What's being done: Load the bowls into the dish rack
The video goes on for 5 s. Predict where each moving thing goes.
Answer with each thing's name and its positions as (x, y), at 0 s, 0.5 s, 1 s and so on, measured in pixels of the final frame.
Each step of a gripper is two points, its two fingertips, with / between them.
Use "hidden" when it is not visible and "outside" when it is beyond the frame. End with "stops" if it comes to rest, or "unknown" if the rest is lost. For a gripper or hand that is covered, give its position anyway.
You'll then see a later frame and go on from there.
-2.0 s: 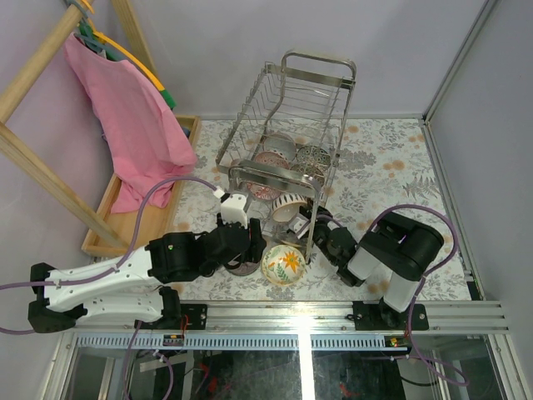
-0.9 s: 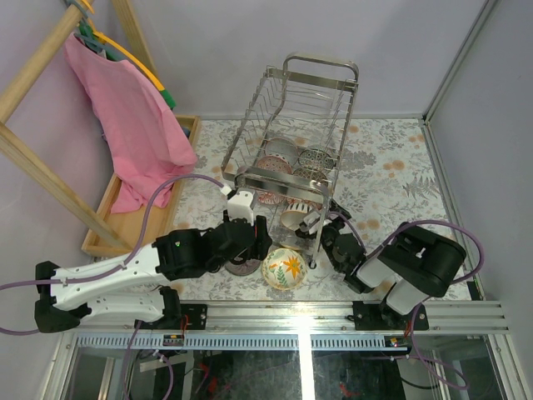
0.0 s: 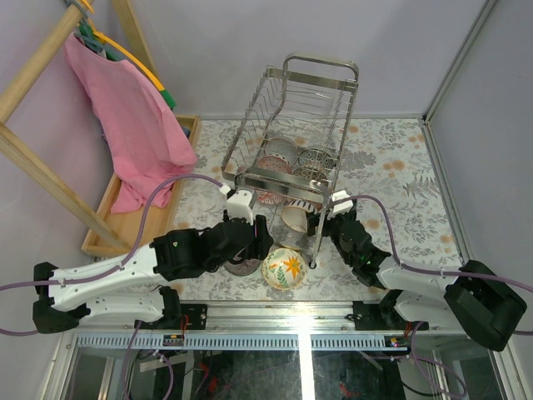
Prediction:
metal dish rack: (292, 156) (293, 156) (294, 156) (294, 156) (294, 156) (295, 152) (297, 147) (306, 136) (313, 132) stops
white bowl with dark stripes: (298, 216) (300, 217) (301, 218) (301, 218) (301, 218) (302, 215) (305, 209) (316, 197) (326, 191) stops
robot's left gripper: (258, 236)/(273, 240) (260, 237)/(276, 241) (255, 234)/(270, 237) (246, 235)/(262, 237) (242, 235)/(258, 237) (242, 236)/(257, 238) (241, 237)/(257, 238) (235, 239)/(250, 240) (234, 245)/(249, 246) (233, 251)/(252, 252) (219, 256)/(249, 254)
robot's right gripper: (307, 212)/(334, 202) (317, 219)/(344, 212) (340, 214)/(368, 218) (325, 242)/(344, 240) (314, 247)/(324, 244) (310, 246)/(318, 243) (320, 235)/(328, 235) (340, 216)/(349, 219) (346, 213)/(355, 216) (351, 199)/(367, 204) (349, 205)/(373, 213)

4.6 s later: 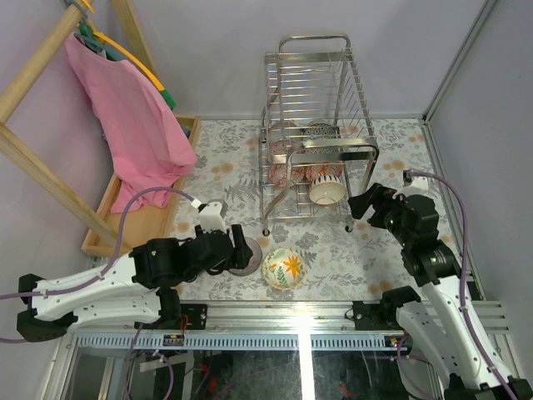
bowl with orange flower: (283, 268) (283, 268) (283, 268) (283, 268) (283, 268) (283, 268) (283, 268) (283, 268) (284, 268) (293, 267) (309, 272)
robot's left gripper: (232, 251)/(253, 252) (216, 258)/(246, 255) (212, 264)/(242, 263) (241, 282)/(270, 285) (262, 303)/(292, 302) (277, 300)/(304, 285) (254, 293)/(277, 279) (260, 283)/(277, 270) (267, 276)/(274, 270) (278, 274)/(278, 274) (290, 272)/(290, 272)
robot's right gripper: (349, 198)/(372, 205) (349, 208)/(372, 215) (340, 228)/(361, 235) (333, 252)/(352, 256) (333, 256)/(350, 259) (334, 263)/(352, 265) (334, 266)/(351, 267) (334, 267)/(351, 268) stops

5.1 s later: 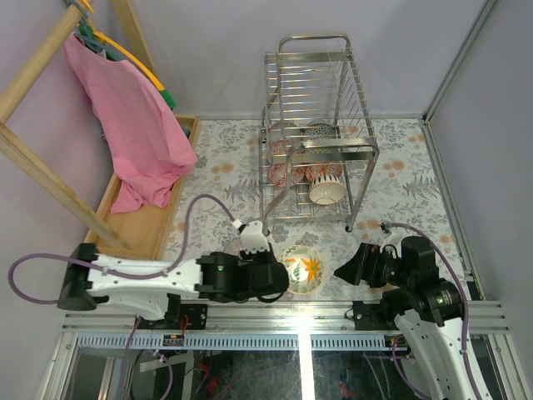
bowl with orange flower: (301, 270) (275, 239) (249, 208) (240, 186) (258, 179) (270, 179) (277, 182) (284, 183) stops
robot's left gripper: (282, 268)/(282, 268) (237, 229)/(237, 229) (210, 202)/(210, 202) (227, 185)/(227, 185) (241, 171)/(241, 171) (259, 169)/(259, 169) (265, 169)/(265, 169) (271, 169)/(271, 169) stops
robot's right gripper: (334, 271)/(351, 272) (335, 269)/(352, 270) (335, 267)/(352, 268) (337, 262)/(354, 264) (334, 258)/(351, 260) (333, 255)/(349, 257) (331, 256)/(347, 259) stops

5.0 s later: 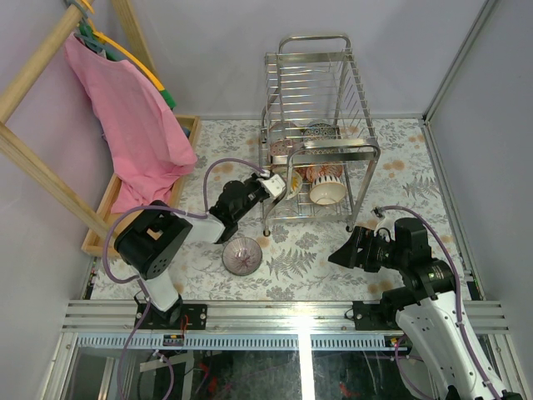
bowl with orange flower: (285, 183) (288, 185) (292, 188) (295, 191) (299, 193) stops
robot's left gripper: (273, 171)/(274, 172) (277, 173)/(278, 174) (283, 178)/(283, 179) (283, 177)/(285, 181) (270, 163)/(289, 185) (269, 164)/(288, 186) (264, 158)/(284, 180) (251, 157)/(275, 175) (246, 163)/(271, 175) (241, 168)/(266, 175) (232, 177)/(257, 181)
robot's right gripper: (329, 257)/(345, 260) (328, 257)/(345, 260) (328, 258)/(344, 262) (328, 258)/(344, 262) (327, 258)/(344, 262) (328, 258)/(344, 261) (330, 256)/(347, 259) (334, 258)/(351, 260) (339, 266)/(356, 266) (342, 272)/(358, 273) (347, 278)/(362, 281)

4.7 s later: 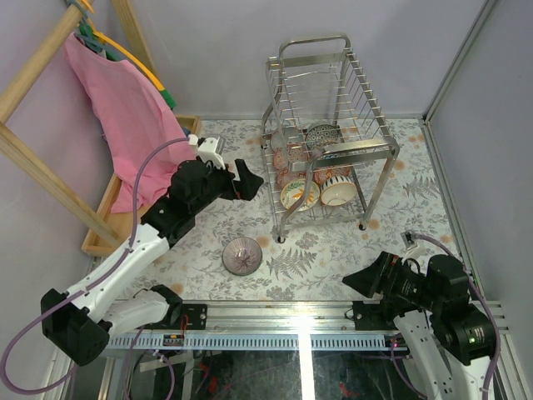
robot's left gripper: (238, 175)/(263, 179) (231, 181)/(256, 184) (230, 184)/(254, 187) (232, 186)/(257, 188) (231, 188)/(255, 191) (228, 196)/(252, 198) (228, 198)/(252, 199) (231, 200)/(255, 198) (219, 210)/(242, 206) (222, 226)/(244, 220) (224, 233)/(246, 226)
robot's right gripper: (343, 276)/(359, 279) (348, 279)/(363, 283) (343, 275)/(359, 280) (337, 266)/(353, 274) (335, 267)/(349, 274) (338, 264)/(354, 270) (337, 266)/(353, 272) (334, 272)/(349, 277) (334, 276)/(349, 281) (331, 275)/(347, 280) (330, 271)/(346, 277)

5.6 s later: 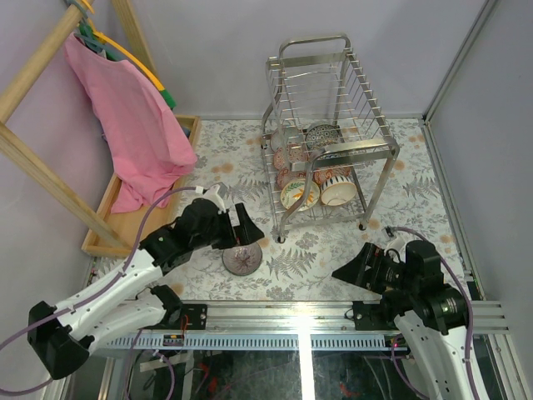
robot's left gripper: (242, 238)/(265, 235) (251, 241)/(275, 238) (250, 240)/(274, 238) (247, 238)/(272, 236) (240, 236)/(263, 235) (231, 241)/(254, 241) (225, 241)/(248, 241) (228, 242)/(253, 241) (223, 248)/(247, 245) (220, 254)/(245, 248) (218, 261)/(244, 254)
robot's right gripper: (333, 272)/(348, 278) (334, 276)/(349, 281) (335, 277)/(349, 283) (335, 277)/(349, 284) (335, 268)/(347, 278) (333, 258)/(345, 269) (331, 253)/(342, 264) (330, 260)/(341, 269) (326, 261)/(338, 272) stops

